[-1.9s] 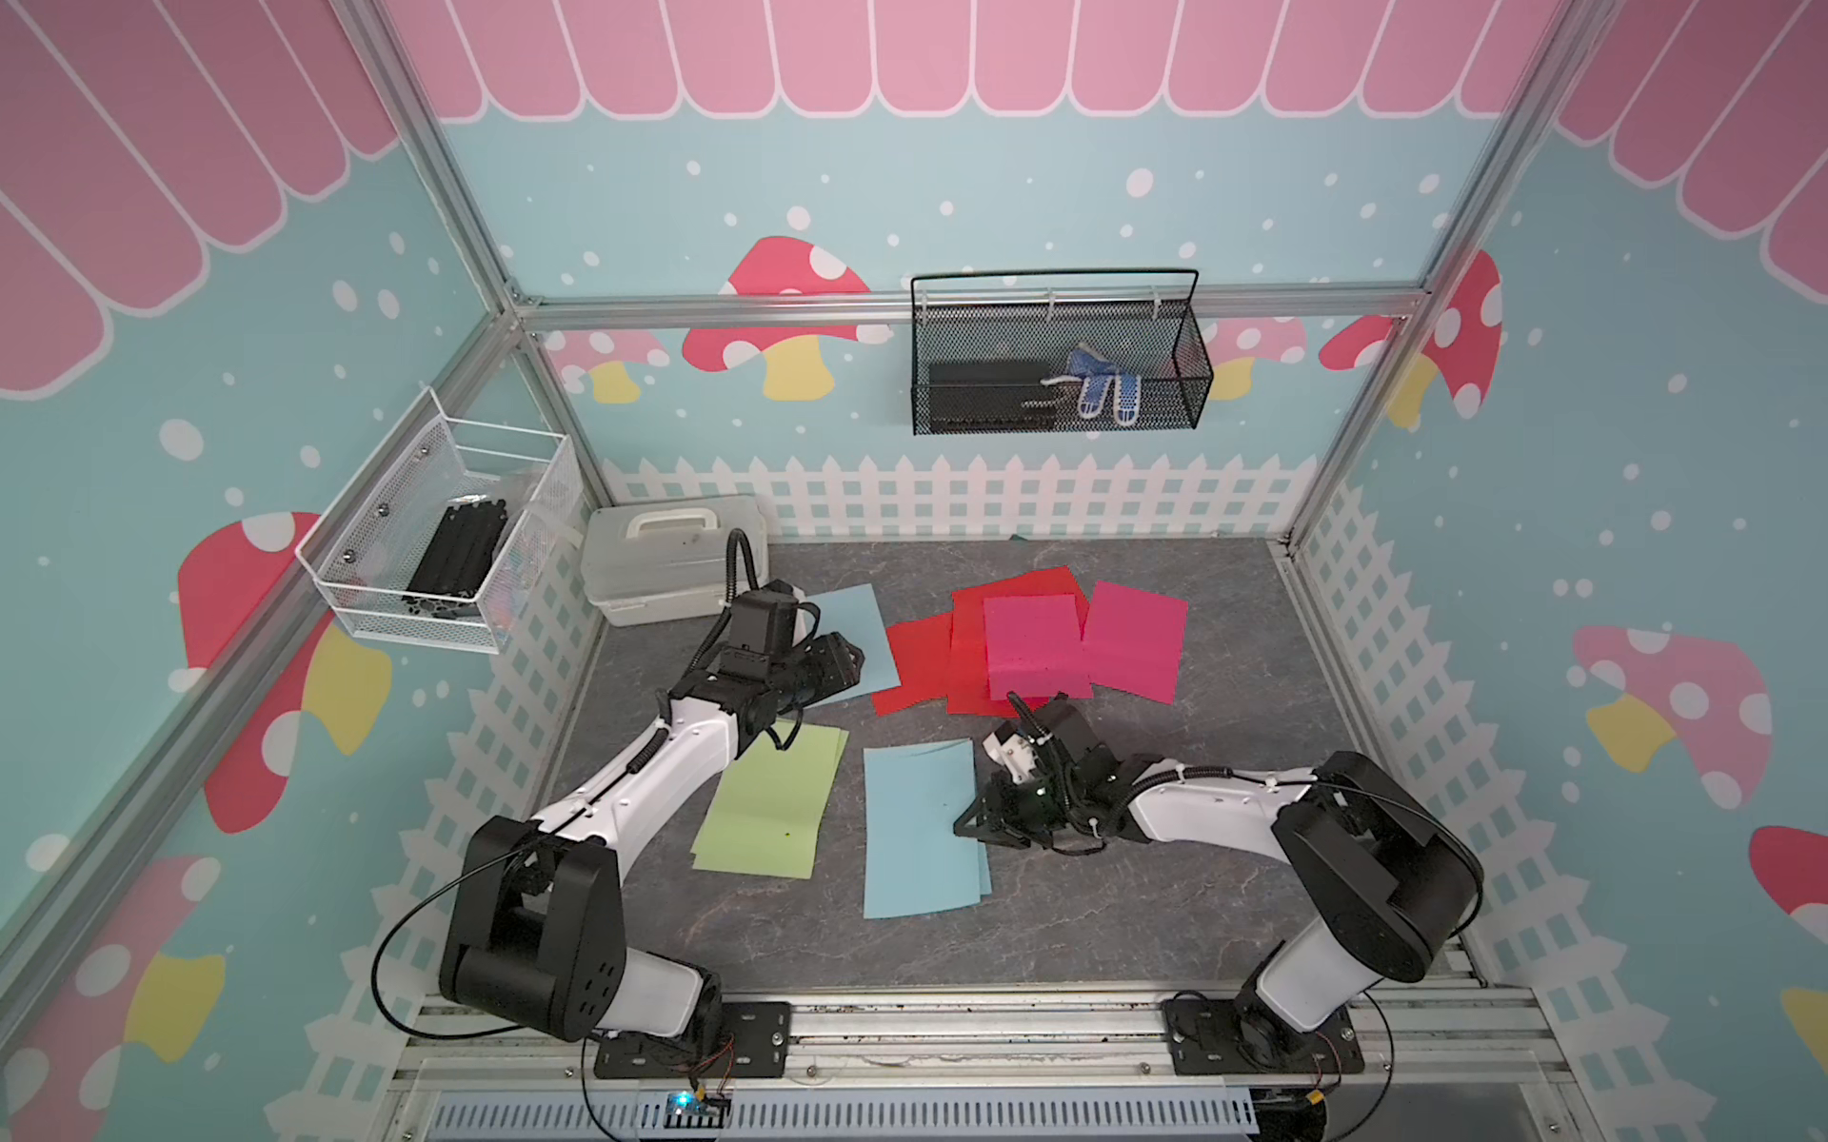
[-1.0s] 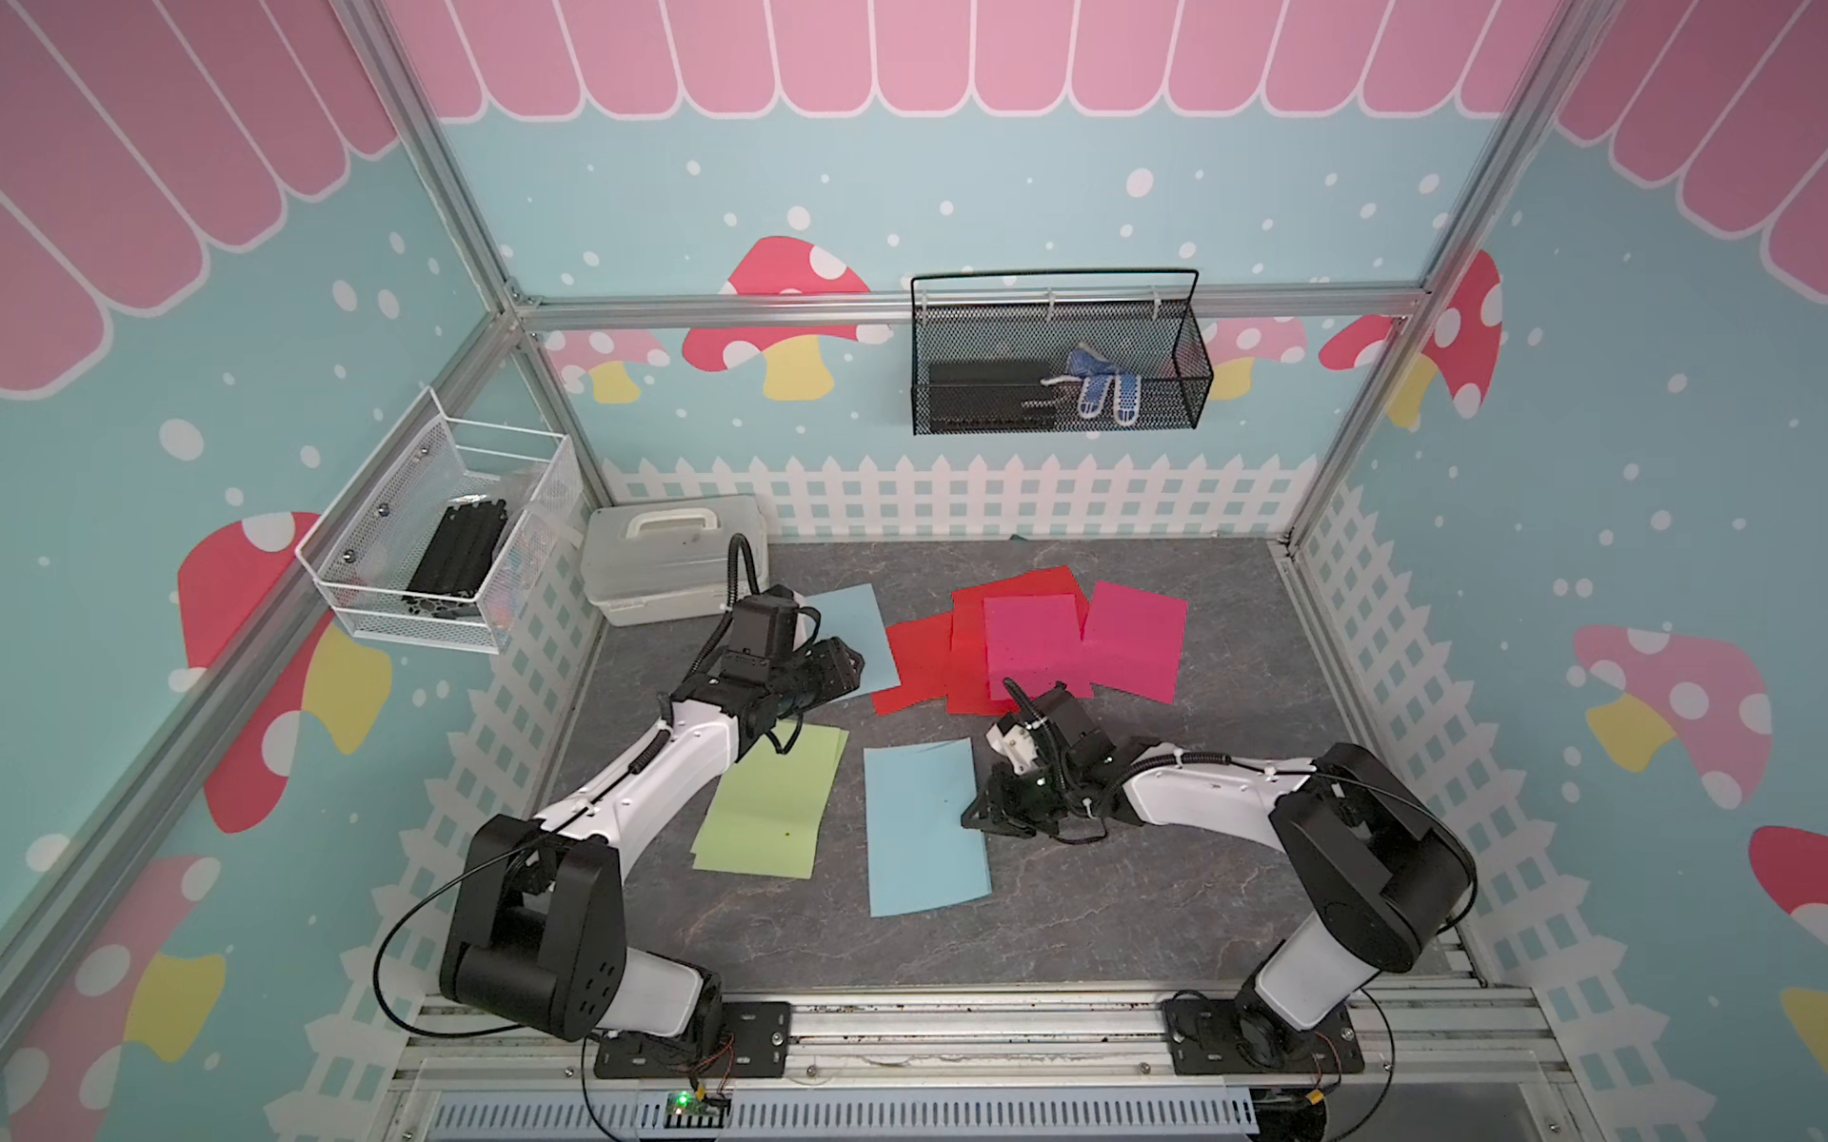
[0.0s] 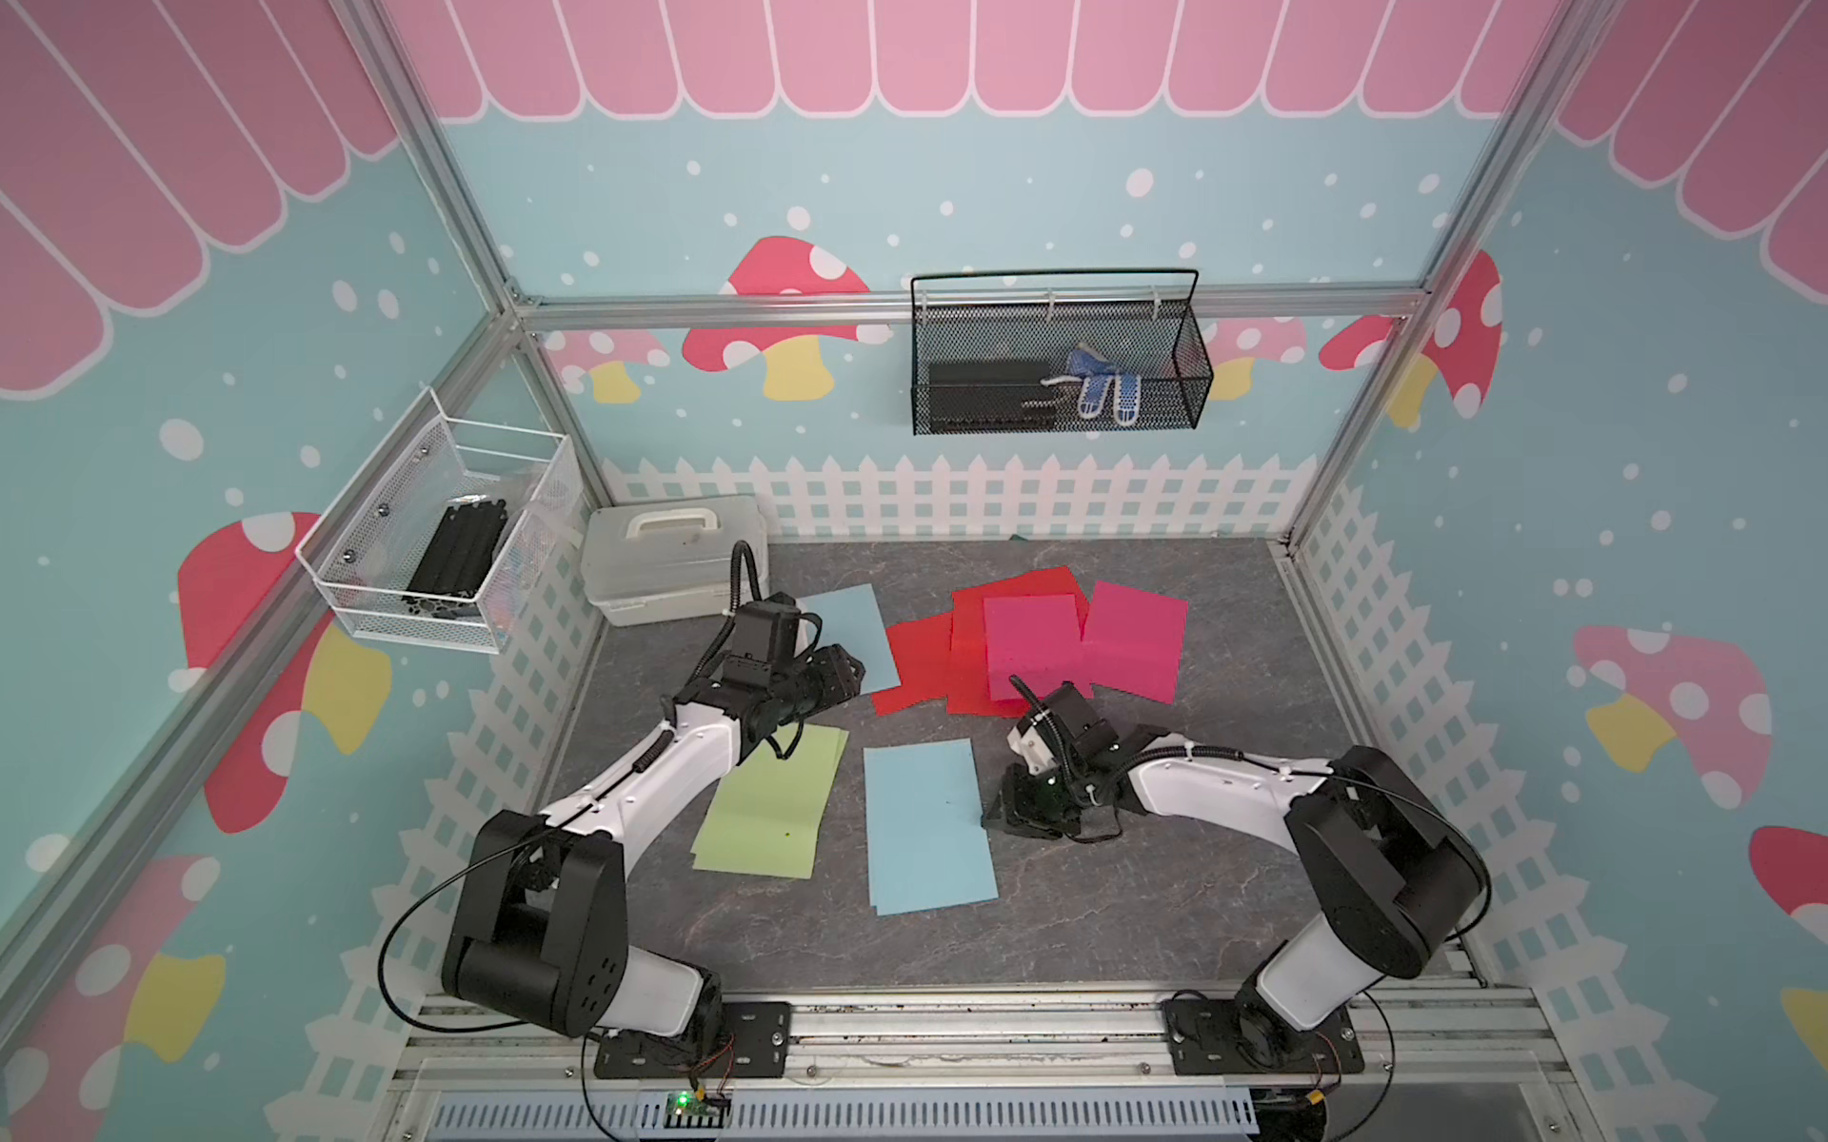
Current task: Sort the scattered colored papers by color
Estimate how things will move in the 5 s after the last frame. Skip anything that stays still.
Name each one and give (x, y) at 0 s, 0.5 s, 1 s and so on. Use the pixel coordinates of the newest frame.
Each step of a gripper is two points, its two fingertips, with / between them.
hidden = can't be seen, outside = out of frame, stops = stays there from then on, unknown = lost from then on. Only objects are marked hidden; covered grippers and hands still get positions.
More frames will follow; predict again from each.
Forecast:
robot's left gripper: (831, 683)/(862, 669) (826, 656)/(860, 640) (809, 645)/(841, 628) (805, 666)/(835, 650) (803, 670)/(833, 654) (805, 669)/(834, 653) (818, 662)/(847, 647) (818, 662)/(848, 647) (820, 661)/(849, 646) (822, 660)/(851, 645) (834, 655)/(862, 640)
robot's right gripper: (983, 821)/(1002, 828) (951, 668)/(976, 670) (906, 606)/(926, 611) (890, 626)/(909, 633) (890, 636)/(908, 643) (888, 654)/(906, 661) (888, 654)/(903, 660) (887, 654)/(902, 661) (898, 629)/(915, 635) stops

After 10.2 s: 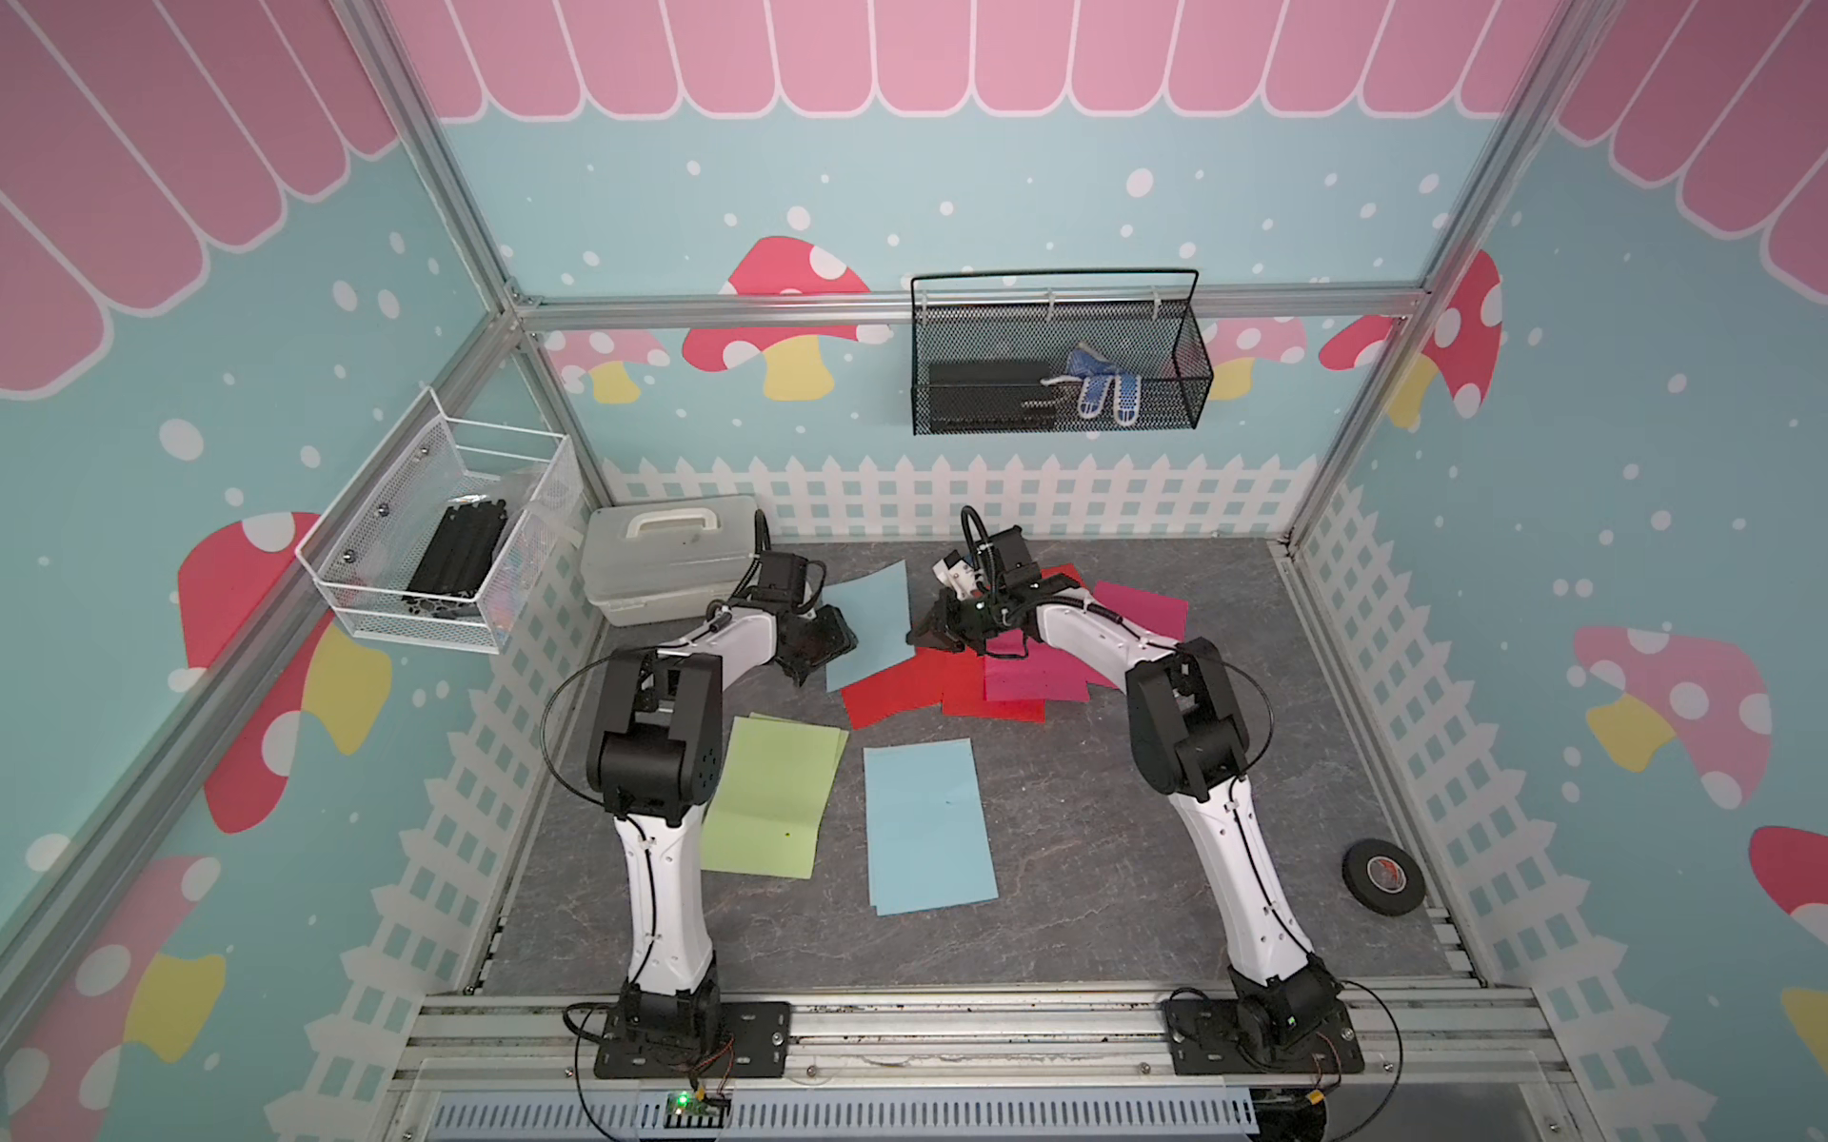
light blue paper sheet: (865, 625) (867, 625) (872, 629) (876, 629) (877, 628) (883, 626) (894, 624) (913, 634) (928, 643) stops
robot's right gripper: (907, 638)/(908, 639) (907, 638)/(907, 638) (900, 644)/(908, 650) (903, 645)/(914, 655) (893, 631)/(901, 639) (898, 637)/(898, 637) (903, 615)/(904, 615) (922, 627)/(923, 627) (947, 631)/(948, 632) stops

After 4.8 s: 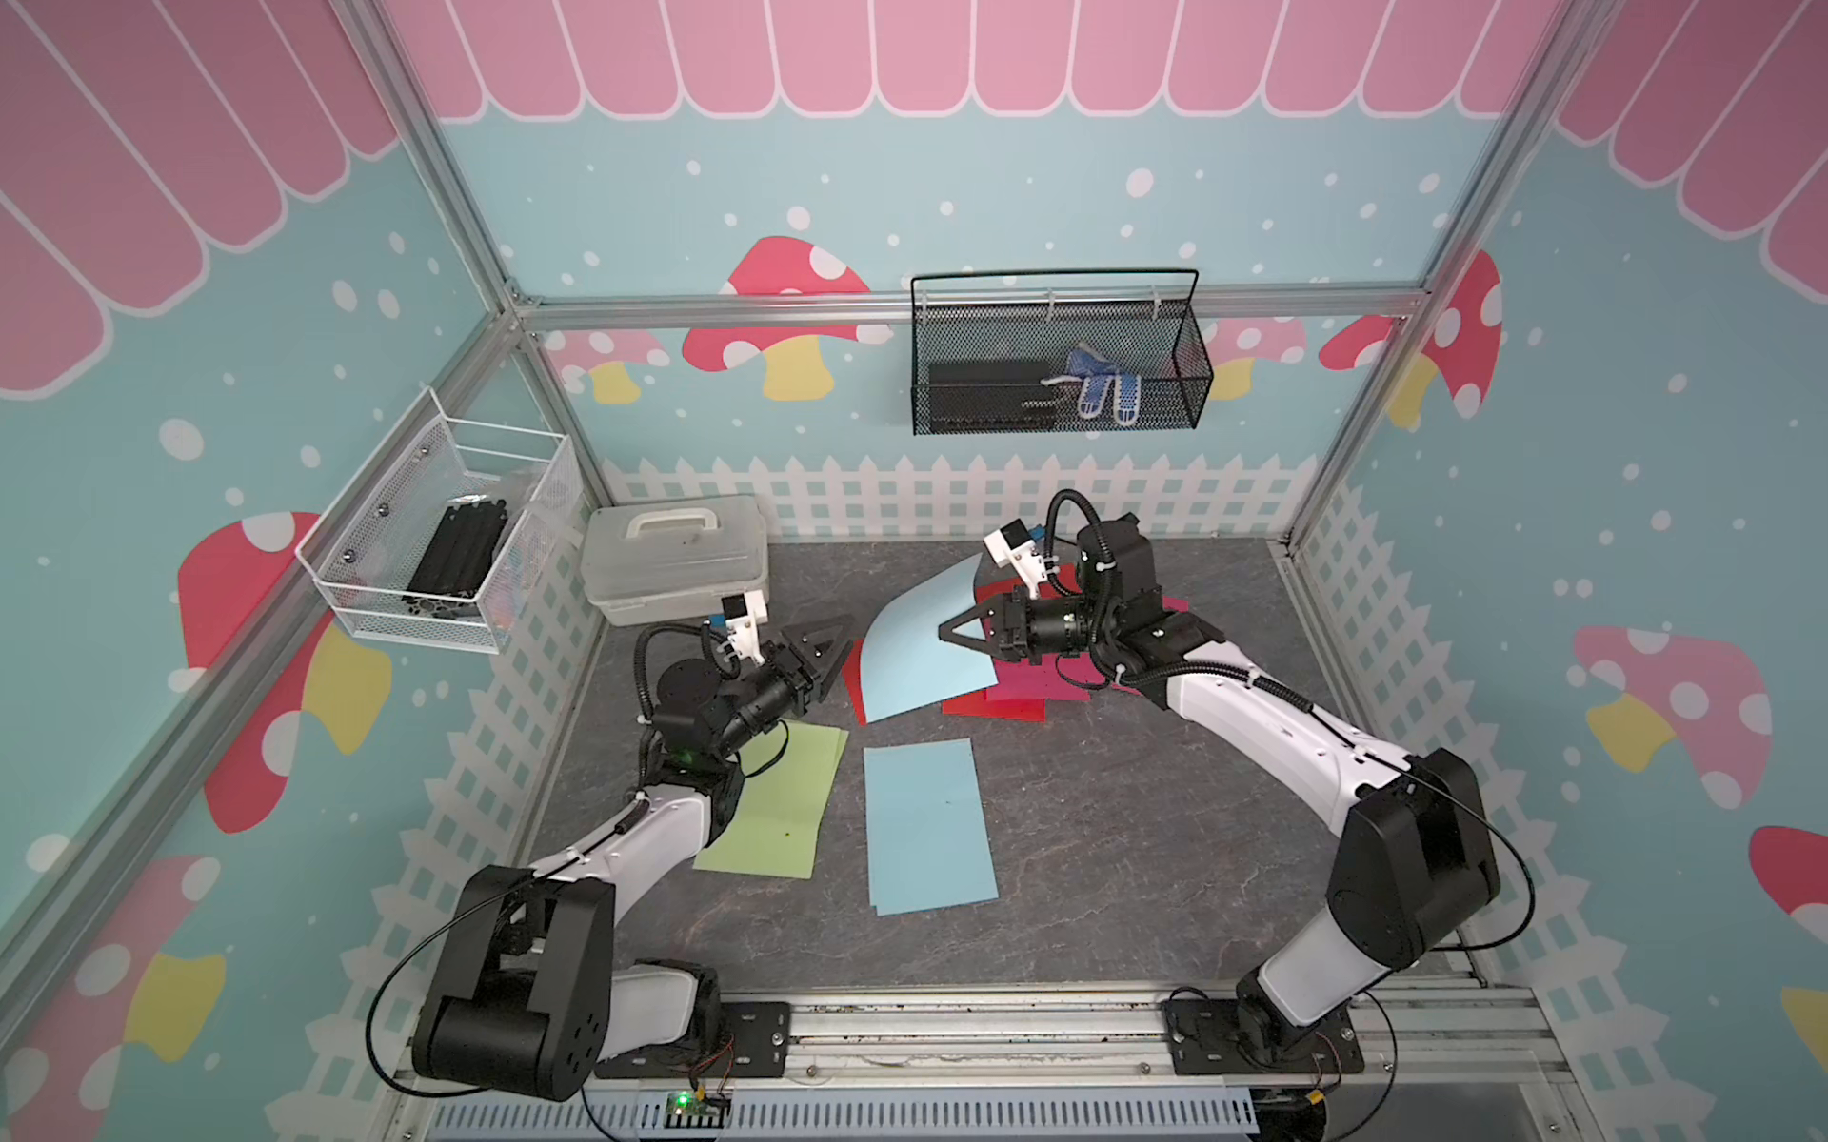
light blue paper sheet: (925, 645) (917, 651) (905, 646) (900, 652) (895, 658) (894, 664) (881, 667) (919, 696) (944, 735) (941, 766) (936, 785)
robot's left gripper: (852, 642)/(855, 621) (853, 643)/(853, 622) (854, 647)/(853, 627) (855, 648)/(856, 632) (856, 646)/(857, 638) (857, 646)/(857, 645) (862, 638)/(863, 637) (905, 662)/(906, 661) (935, 724)/(935, 723) (928, 744)/(929, 743) (921, 758)/(922, 757)
robot's right gripper: (940, 631)/(940, 631) (931, 635)/(931, 635) (919, 632)/(919, 632) (918, 649)/(918, 649) (924, 671)/(924, 671) (920, 669)/(928, 675) (938, 713)/(958, 722) (1029, 727)/(1058, 734) (1042, 740)/(1072, 747) stops

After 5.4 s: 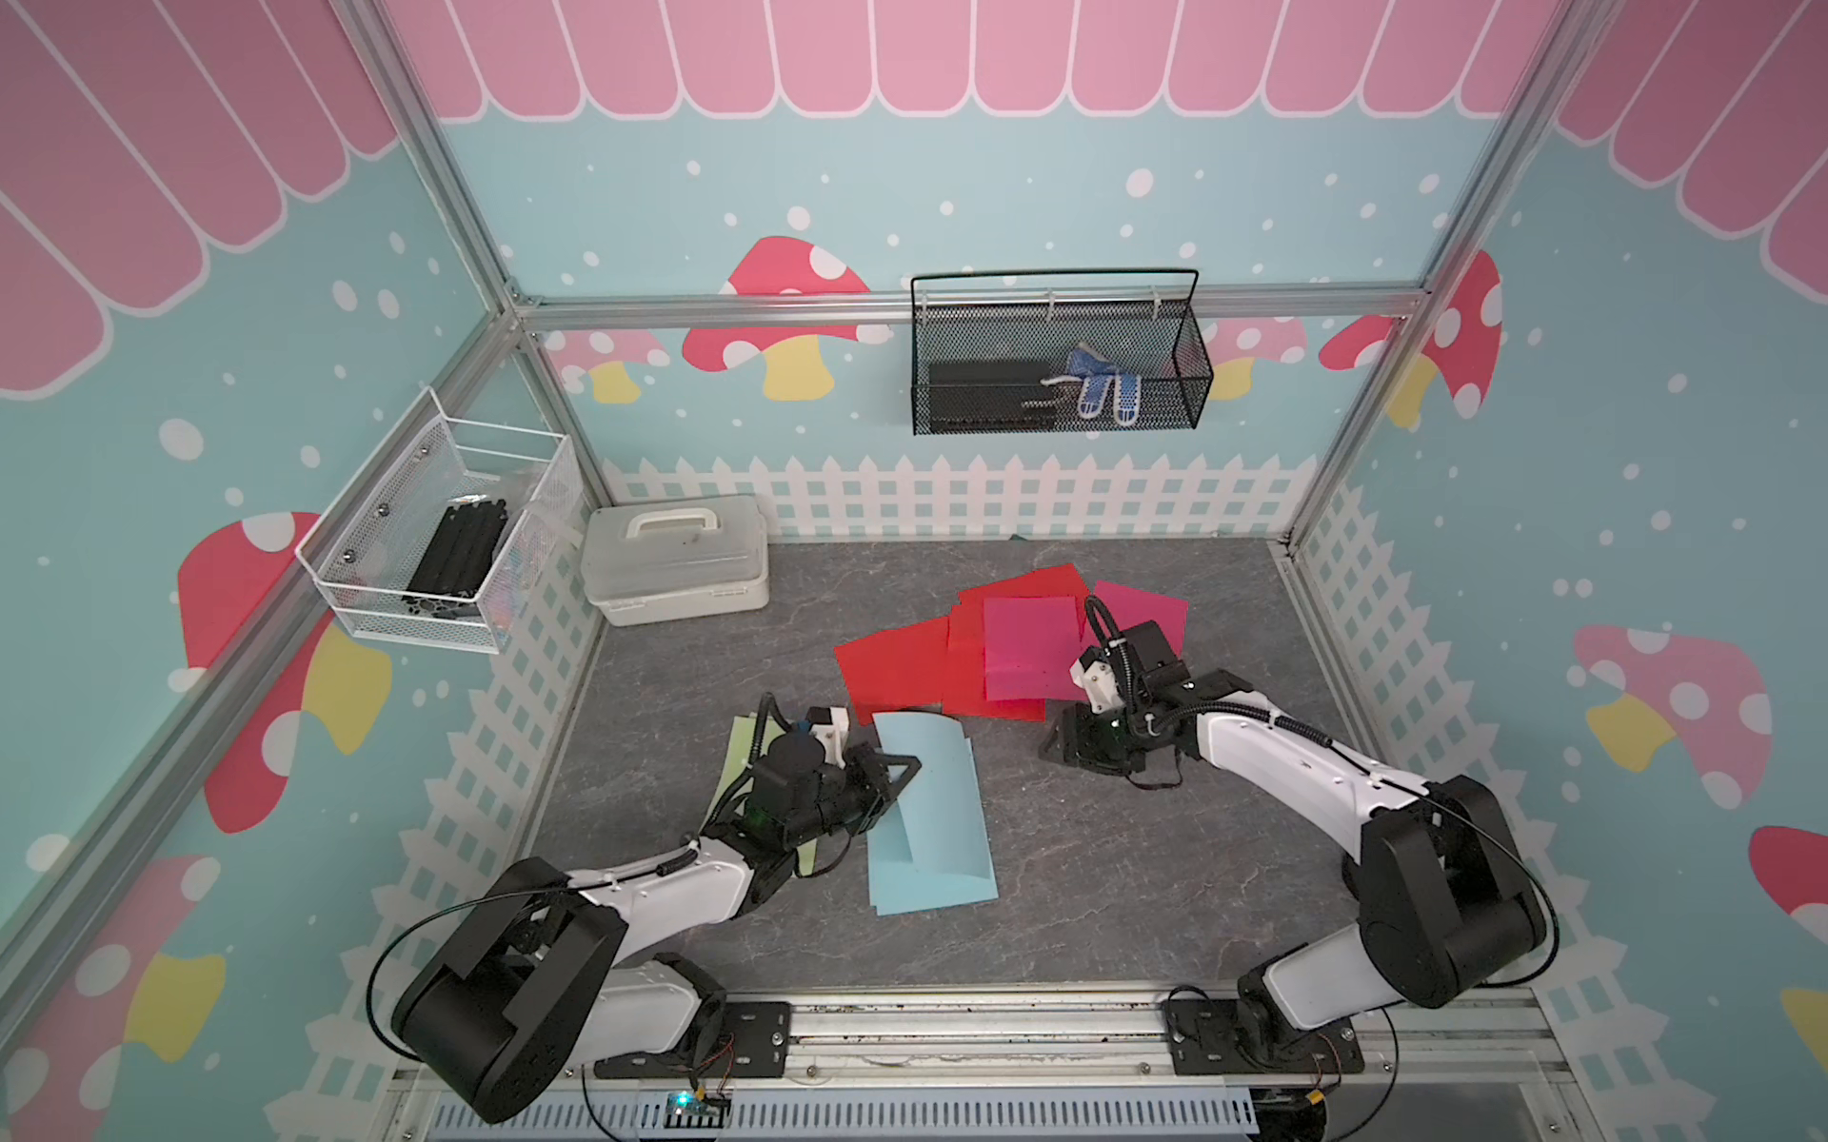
robot's left gripper: (918, 766)/(919, 765) (917, 777)/(918, 776) (916, 791)/(917, 790) (892, 802)/(901, 790) (861, 803)/(874, 787) (845, 796)/(859, 781) (839, 787)/(854, 773) (842, 779)/(856, 767) (848, 770)/(862, 758) (857, 761)/(870, 749) (865, 740)/(877, 728)
robot's right gripper: (1041, 753)/(1070, 759) (1039, 758)/(1068, 764) (1038, 758)/(1067, 765) (1037, 760)/(1065, 767) (1034, 763)/(1061, 770) (1025, 772)/(1052, 778) (1005, 825)/(1019, 824) (1017, 856)/(1026, 855) (1006, 867)/(1012, 866) (995, 877)/(1000, 876) (991, 877)/(995, 876)

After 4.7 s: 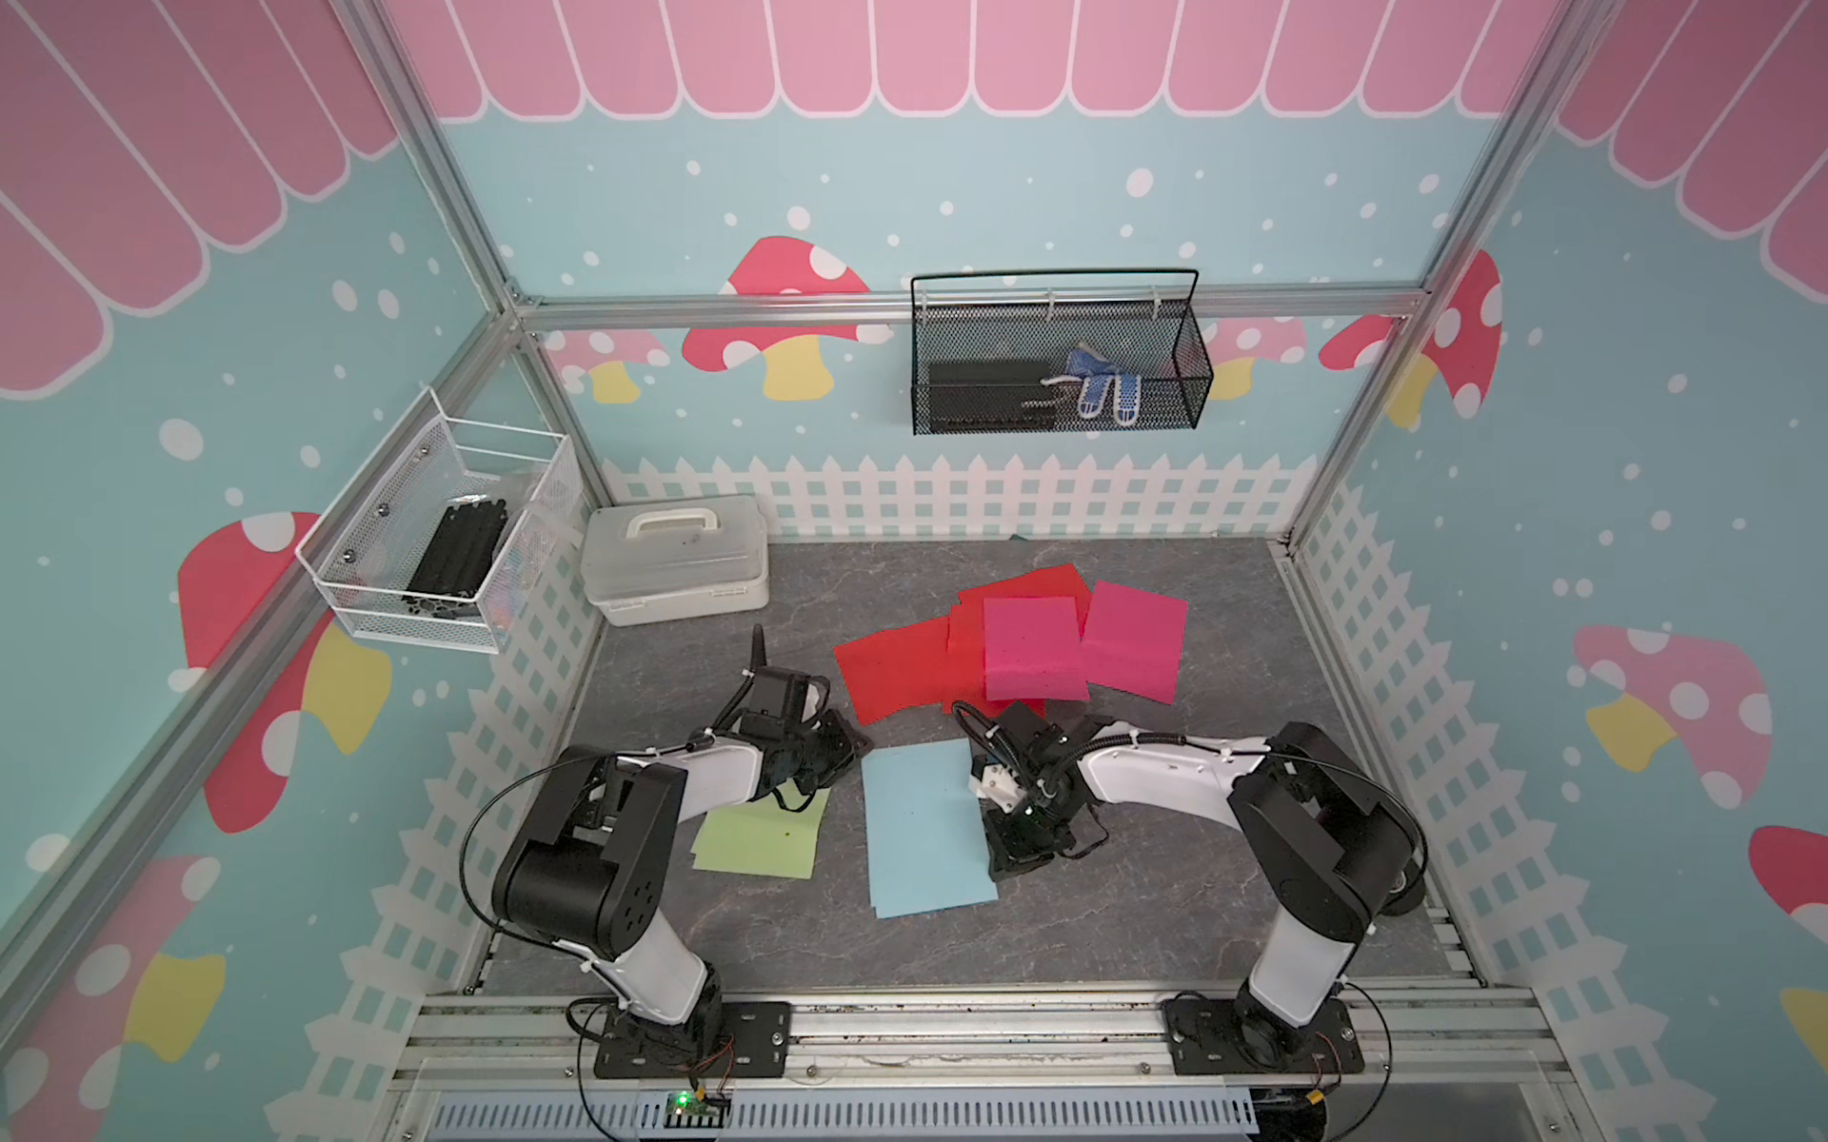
robot's left gripper: (860, 757)/(872, 745) (866, 739)/(878, 728) (858, 680)/(881, 662) (864, 642)/(895, 619) (880, 646)/(909, 622) (887, 631)/(914, 607) (880, 633)/(906, 608) (877, 635)/(902, 609) (879, 639)/(903, 612) (886, 638)/(908, 611) (900, 637)/(914, 608)
robot's right gripper: (994, 877)/(999, 876) (989, 877)/(994, 876) (1013, 848)/(1034, 841) (1068, 696)/(1101, 697) (1089, 641)/(1113, 659) (1088, 657)/(1106, 676) (1076, 665)/(1090, 685) (1068, 664)/(1078, 683) (1062, 654)/(1067, 668) (1052, 660)/(1052, 660) (1049, 617)/(1050, 617)

